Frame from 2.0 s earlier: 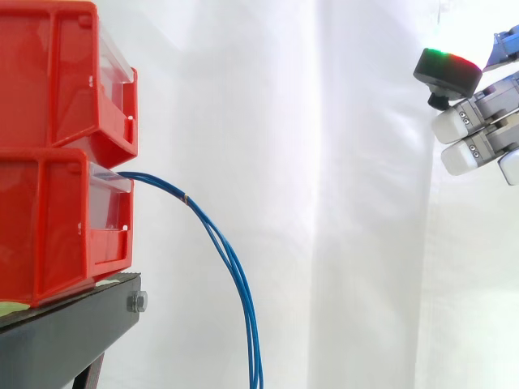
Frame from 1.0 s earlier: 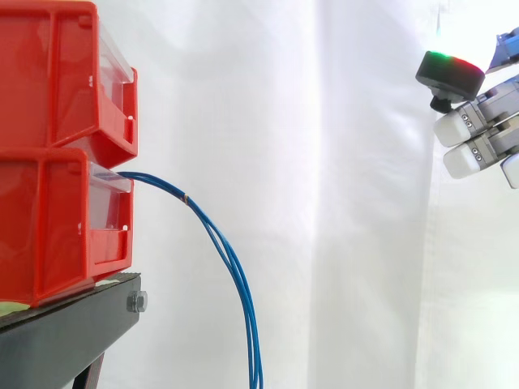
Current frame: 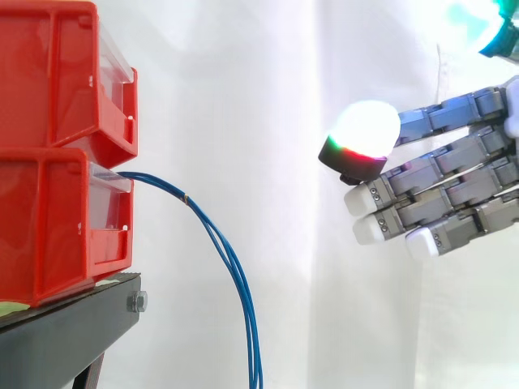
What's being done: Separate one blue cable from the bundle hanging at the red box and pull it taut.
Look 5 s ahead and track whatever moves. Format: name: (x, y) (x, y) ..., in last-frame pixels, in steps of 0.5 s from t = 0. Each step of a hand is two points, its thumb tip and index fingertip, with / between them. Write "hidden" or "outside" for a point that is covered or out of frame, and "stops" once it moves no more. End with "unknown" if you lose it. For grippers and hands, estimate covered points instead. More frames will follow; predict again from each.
blue cable: (229, 246) (229, 246) (229, 246) (229, 246) (229, 246) (229, 246) (229, 246) (229, 246) (232, 244) (248, 235) (263, 225)
blue cable: (226, 248) (226, 248) (226, 248) (226, 248) (226, 248) (226, 248) (226, 248) (226, 248) (229, 246) (245, 237) (260, 227)
blue cable: (221, 250) (221, 250) (221, 250) (221, 250) (221, 250) (221, 250) (221, 250) (221, 250) (224, 248) (243, 238) (257, 227)
five-fingered robot hand: (457, 18)/(348, 130) (397, 72)/(312, 163) (368, 110)/(286, 191) (345, 142)/(264, 222) (303, 161)/(219, 243) (261, 181)/(174, 264) (249, 185)/(161, 269) (250, 187)/(166, 265) (253, 205)/(182, 256) (253, 187)/(196, 237) (247, 162)/(204, 220)

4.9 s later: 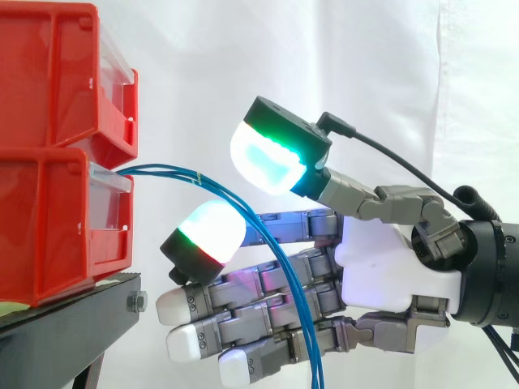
blue cable: (263, 226) (264, 221) (266, 216) (271, 210) (281, 205) (278, 204) (272, 205) (266, 205) (257, 208) (247, 212) (247, 214)
blue cable: (259, 228) (260, 222) (261, 216) (266, 211) (278, 207) (275, 207) (270, 207) (264, 208) (253, 211) (241, 215) (241, 218)
blue cable: (257, 229) (257, 223) (257, 217) (262, 212) (276, 207) (274, 207) (268, 208) (262, 209) (250, 214) (236, 219) (234, 217)
five-fingered robot hand: (247, 162)/(204, 223) (245, 164)/(205, 210) (244, 165)/(206, 197) (241, 162)/(209, 189) (237, 151)/(216, 186) (241, 154)/(217, 185) (247, 160)/(217, 185) (253, 167)/(217, 184) (247, 170)/(207, 189) (237, 171)/(194, 196) (237, 174)/(192, 198)

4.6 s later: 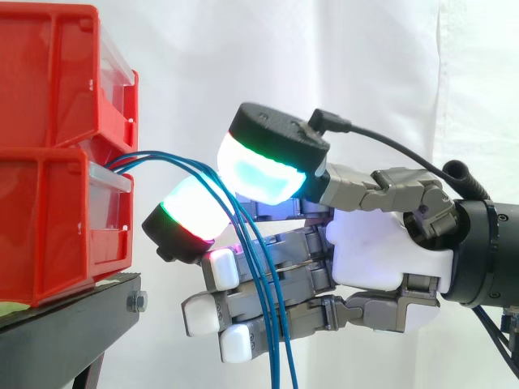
blue cable: (245, 213) (248, 215) (250, 216) (253, 218) (256, 214) (259, 211) (271, 203) (275, 199) (271, 198) (266, 199) (255, 205)
blue cable: (238, 216) (242, 218) (245, 221) (249, 224) (252, 219) (255, 215) (267, 206) (271, 201) (265, 201) (259, 203) (250, 209)
blue cable: (233, 220) (234, 216) (235, 212) (237, 208) (240, 208) (242, 208) (224, 221) (207, 230) (190, 239) (177, 254) (171, 256)
five-fingered robot hand: (235, 172)/(191, 197) (237, 175)/(193, 199) (239, 178)/(194, 201) (241, 181)/(195, 203) (244, 176)/(202, 200) (247, 172)/(209, 198) (246, 155)/(220, 188) (247, 148)/(225, 183) (247, 149)/(218, 181) (242, 151)/(211, 182) (240, 155)/(209, 188)

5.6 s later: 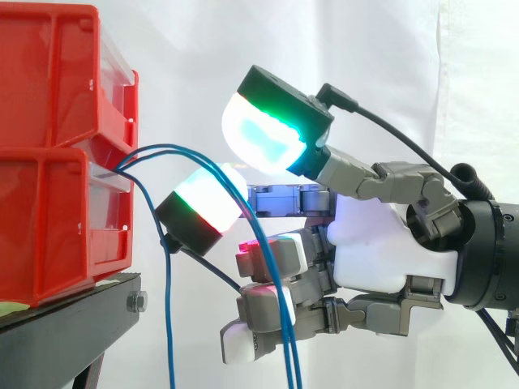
blue cable: (248, 209) (247, 208) (229, 217) (226, 219) (202, 242) (212, 242) (218, 241) (248, 237) (266, 229) (280, 220) (292, 212)
blue cable: (244, 212) (244, 212) (224, 221) (208, 231) (172, 253) (175, 253) (182, 253) (210, 252) stops
blue cable: (167, 256) (165, 257) (144, 264) (134, 270) (132, 265) (142, 263) (161, 259) (176, 256) (183, 256) stops
five-fingered robot hand: (239, 137)/(206, 186) (244, 131)/(206, 189) (246, 129)/(193, 193) (247, 127)/(188, 202) (227, 196)/(155, 270) (225, 202)/(151, 277) (234, 198)/(169, 268) (258, 175)/(211, 244) (264, 169)/(226, 233) (264, 171)/(237, 221) (259, 180)/(243, 208)

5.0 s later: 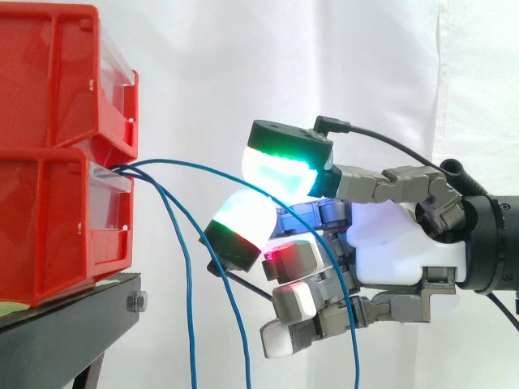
blue cable: (211, 251) (205, 253) (205, 253) (204, 253) (199, 254) stops
five-fingered robot hand: (259, 180)/(243, 208) (263, 165)/(243, 207) (263, 169)/(244, 203) (262, 171)/(245, 203) (262, 175)/(244, 207) (262, 180)/(243, 212) (262, 181)/(244, 213) (262, 182)/(244, 214) stops

